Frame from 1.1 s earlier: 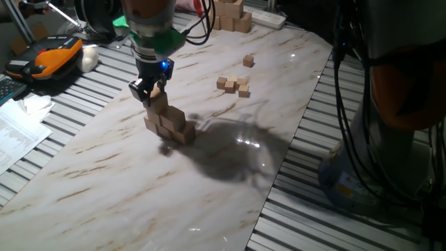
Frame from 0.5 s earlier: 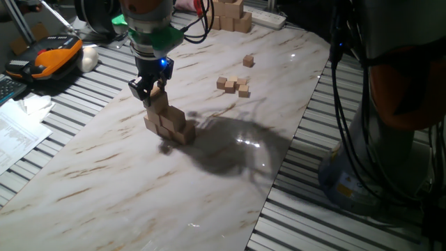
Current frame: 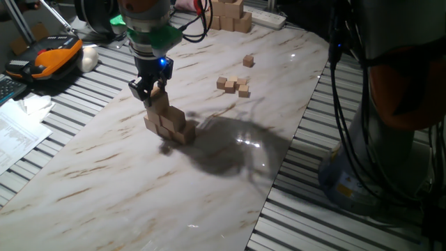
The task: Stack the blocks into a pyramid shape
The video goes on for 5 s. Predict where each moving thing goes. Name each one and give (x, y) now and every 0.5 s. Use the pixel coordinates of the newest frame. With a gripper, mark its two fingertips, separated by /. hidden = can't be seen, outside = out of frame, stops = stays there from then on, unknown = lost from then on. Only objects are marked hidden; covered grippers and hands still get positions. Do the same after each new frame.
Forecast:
gripper: (148, 102)/(160, 93) (152, 103)/(164, 94) (154, 105)/(166, 96) (154, 107)/(167, 97) (155, 107)/(167, 98) (155, 107)/(168, 97) (155, 107)/(168, 98) (153, 108)/(170, 95) (153, 101)/(167, 91) (152, 90)/(165, 81) (157, 77)/(160, 75)

